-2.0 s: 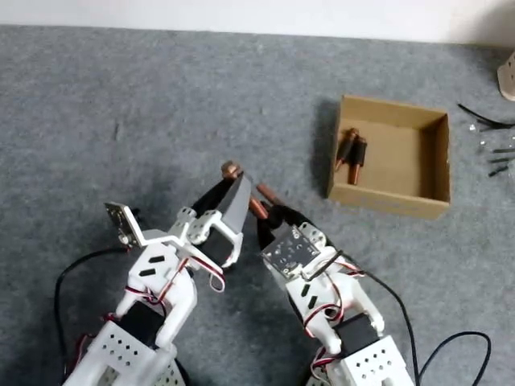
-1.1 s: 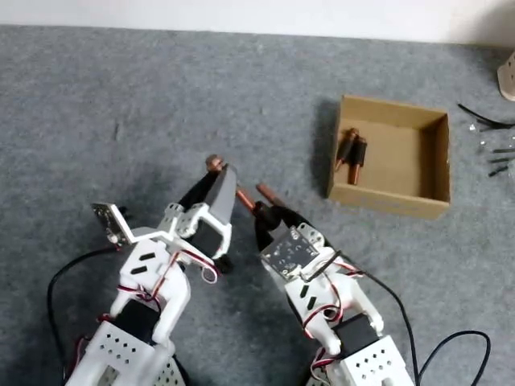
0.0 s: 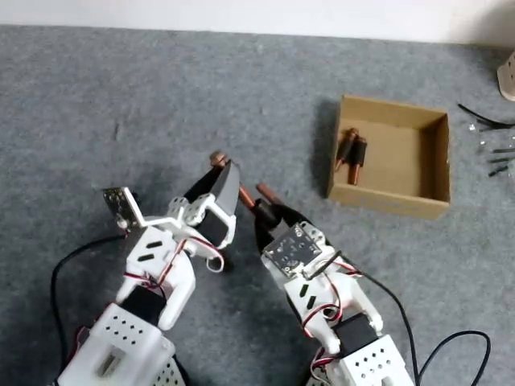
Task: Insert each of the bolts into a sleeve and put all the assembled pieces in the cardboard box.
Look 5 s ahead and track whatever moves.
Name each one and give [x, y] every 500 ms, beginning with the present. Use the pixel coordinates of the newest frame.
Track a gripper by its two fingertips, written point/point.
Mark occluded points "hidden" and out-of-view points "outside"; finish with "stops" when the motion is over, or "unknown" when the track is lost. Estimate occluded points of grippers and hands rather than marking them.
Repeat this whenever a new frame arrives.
copper bolt: [237, 183] [239, 179] [240, 179] [250, 186] [264, 195] [279, 206] [295, 210] [313, 202] [331, 194] [353, 187] [364, 177]
black sleeve: [266, 213] [269, 210] [270, 209] [271, 207] [273, 206] [279, 208] [292, 207] [310, 198] [329, 189] [352, 184] [363, 174]
left gripper: [223, 164]/[233, 162] [225, 161]/[235, 158] [226, 160]/[236, 157] [238, 166]/[247, 163] [251, 179]/[261, 175] [256, 197]/[286, 197] [246, 208]/[291, 211] [223, 205]/[254, 208] [201, 203]/[218, 205] [186, 200]/[193, 201] [184, 194]/[190, 195]
right gripper: [258, 214]/[273, 204] [261, 212]/[276, 202] [262, 211]/[278, 201] [263, 210]/[278, 199] [265, 209]/[279, 197] [271, 209]/[286, 195] [283, 205]/[300, 192] [302, 196]/[318, 187] [320, 188]/[337, 182] [342, 185]/[360, 182] [354, 176]/[372, 175]

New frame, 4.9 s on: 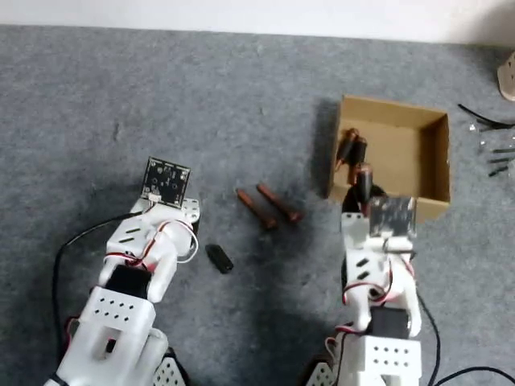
copper bolt: [365, 190] [360, 125] hidden hidden [371, 169] stops
black sleeve: [364, 187] [360, 125] hidden hidden [371, 167] stops
left gripper: [184, 195]/[191, 196] [183, 188]/[189, 188] [183, 187]/[189, 187] [183, 187]/[189, 187] [183, 186]/[190, 186] [149, 177]/[156, 176] [127, 176]/[134, 175] [123, 176]/[130, 175] [123, 175]/[130, 175] [124, 175]/[132, 175] [131, 177]/[139, 176]
right gripper: [354, 187]/[373, 186] [353, 131]/[369, 129] [370, 157]/[384, 160] [358, 161]/[381, 167] [278, 184]/[301, 183] [222, 239]/[244, 230] [210, 260]/[230, 248] [211, 262]/[228, 252] [213, 261]/[226, 253] [219, 253]/[232, 245] [230, 243]/[243, 236]

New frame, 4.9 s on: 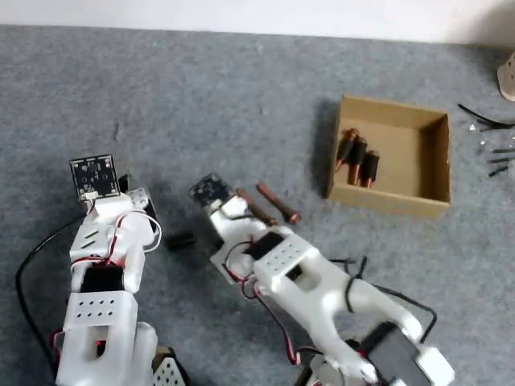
left gripper: [126, 175]/[133, 175] [154, 183]/[161, 184] [182, 190]/[190, 193] [211, 198]/[219, 203] [232, 220]/[241, 234] [243, 208]/[245, 232] [257, 197]/[251, 228] [261, 199]/[252, 225] [262, 202]/[252, 223] [262, 204]/[254, 220] [262, 206]/[256, 214]
right gripper: [224, 246]/[237, 238] [253, 232]/[267, 226] [282, 219]/[297, 214] [311, 205]/[327, 202] stops

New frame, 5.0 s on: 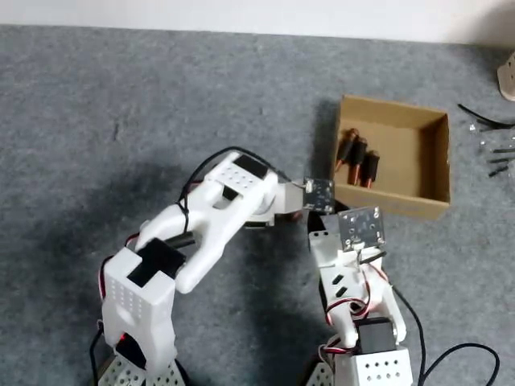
copper bolt: hidden hidden [243, 182] [231, 175] [223, 167] [228, 172] [236, 176] [244, 179] [249, 163] [253, 163] [259, 173]
black sleeve: hidden hidden [320, 199] [321, 197] [314, 194] [299, 196] [285, 201] [272, 207] [272, 206] [275, 205] [276, 206]
left gripper: [262, 206]/[256, 214] [253, 191]/[252, 198] [245, 175]/[248, 182] [232, 168]/[239, 174] [220, 162]/[231, 167] [223, 169]/[236, 170] [231, 171]/[242, 171] [238, 174]/[248, 173] [243, 156]/[253, 154] [247, 156]/[256, 154] [251, 166]/[261, 165]
right gripper: [314, 204]/[331, 200] [313, 203]/[330, 199] [312, 203]/[329, 199] [313, 201]/[329, 197] [306, 198]/[323, 193] [290, 201]/[308, 194] [277, 206]/[294, 198] [265, 211]/[281, 202] [264, 211]/[281, 202] [267, 210]/[283, 201] [268, 209]/[285, 200]

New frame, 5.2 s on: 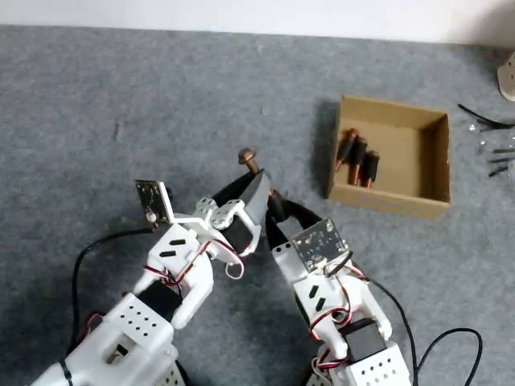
copper bolt: [262, 179] [262, 182] [265, 186] [276, 201] [291, 212] [289, 213] [295, 211] [312, 205] [328, 202] [328, 164] [379, 161]
black sleeve: [277, 206] [278, 207] [278, 207] [280, 209] [288, 210] [286, 210] [293, 208] [311, 203] [328, 199] [328, 163] hidden
left gripper: [253, 171]/[264, 170] [253, 175]/[264, 173] [257, 178]/[267, 177] [262, 193]/[282, 196] [255, 207]/[315, 220] [257, 211]/[309, 228] [232, 206]/[296, 238] [180, 179]/[188, 179] [172, 179]/[178, 179] stops
right gripper: [269, 209]/[285, 200] [269, 210]/[285, 201] [269, 210]/[285, 201] [271, 211]/[287, 202] [278, 207]/[295, 199] [277, 207]/[295, 199] [283, 205]/[301, 198] [302, 199]/[319, 195] [319, 195]/[336, 192] [319, 162]/[336, 159] [369, 163]/[383, 167]

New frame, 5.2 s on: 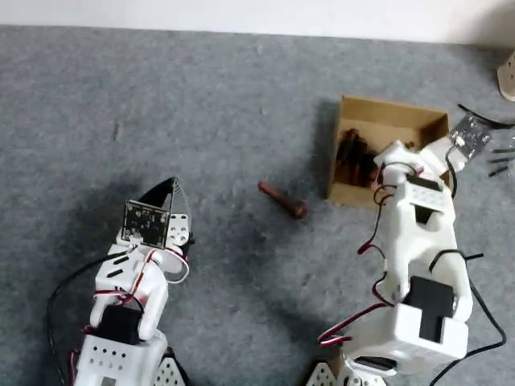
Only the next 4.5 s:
copper bolt: [400, 159] [395, 177] stops
left gripper: [172, 178]/[178, 179] [170, 177]/[176, 178] [159, 176]/[165, 177] [142, 176]/[148, 176] [125, 177]/[131, 177] [109, 178]/[114, 178] [109, 178]/[114, 178] [109, 178]/[114, 178] [104, 179]/[110, 179] [85, 185]/[91, 185]
right gripper: [389, 163]/[402, 170] [351, 172]/[378, 175] [285, 189]/[315, 182] [261, 200]/[286, 190] [267, 204]/[291, 193] [274, 208]/[295, 195] [276, 206]/[289, 197] [273, 210]/[281, 203] [254, 226]/[262, 219] [222, 245]/[229, 238]

